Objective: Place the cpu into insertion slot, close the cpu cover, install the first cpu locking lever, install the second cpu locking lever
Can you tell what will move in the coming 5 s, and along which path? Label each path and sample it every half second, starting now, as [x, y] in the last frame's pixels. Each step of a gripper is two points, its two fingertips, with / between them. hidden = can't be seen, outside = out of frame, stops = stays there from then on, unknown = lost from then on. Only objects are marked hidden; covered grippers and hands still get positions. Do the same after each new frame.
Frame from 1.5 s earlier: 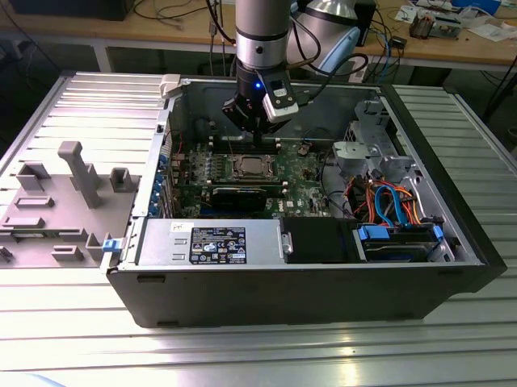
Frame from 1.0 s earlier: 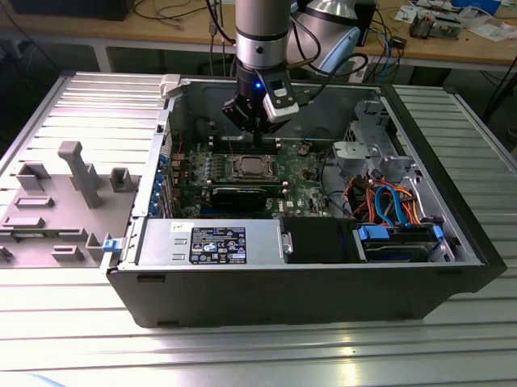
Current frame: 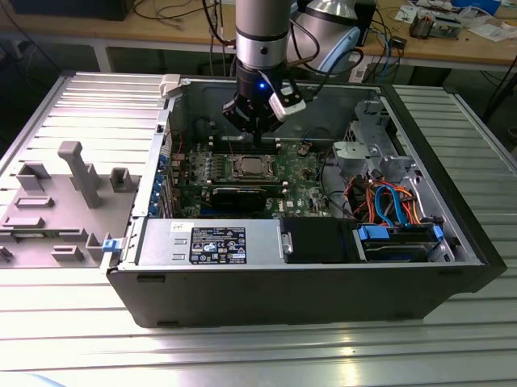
gripper: [257, 148]/[257, 148] [255, 148]/[255, 148] [253, 148]/[253, 148] [253, 148]/[253, 148] [249, 148]/[249, 148] [249, 147]/[249, 147] [249, 148]/[249, 148] [246, 148]/[246, 147] [242, 147]/[241, 147] [231, 148]/[231, 148] [225, 147]/[225, 147]

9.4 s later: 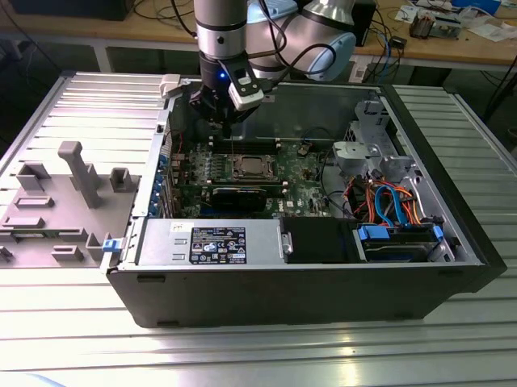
metal cpu locking lever: [233, 145] [233, 145] [233, 145] [233, 145] [234, 145] [239, 146] [250, 148] stops

